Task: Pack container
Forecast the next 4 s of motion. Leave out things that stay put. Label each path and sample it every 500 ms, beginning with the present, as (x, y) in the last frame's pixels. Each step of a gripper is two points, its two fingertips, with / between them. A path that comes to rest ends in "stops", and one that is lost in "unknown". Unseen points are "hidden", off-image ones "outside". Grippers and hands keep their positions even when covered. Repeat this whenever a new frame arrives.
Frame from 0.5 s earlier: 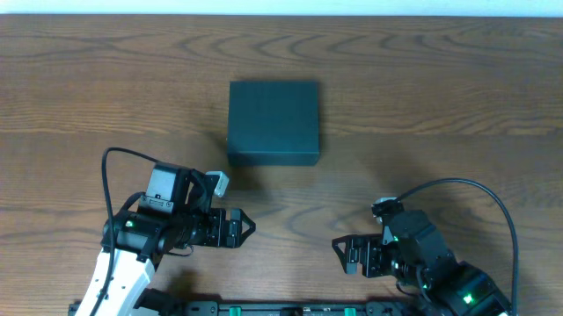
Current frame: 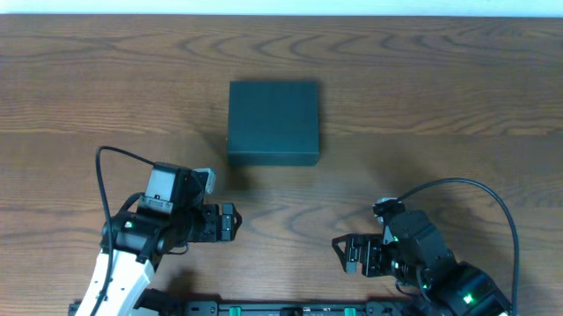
left gripper: (241, 220)/(241, 220) (220, 212)/(220, 212) (199, 203)/(199, 203) stops
right gripper: (333, 241)/(333, 241) (333, 241)/(333, 241) (333, 241)/(333, 241) (333, 241)/(333, 241) (342, 236)/(342, 236) (352, 231)/(352, 231) stops

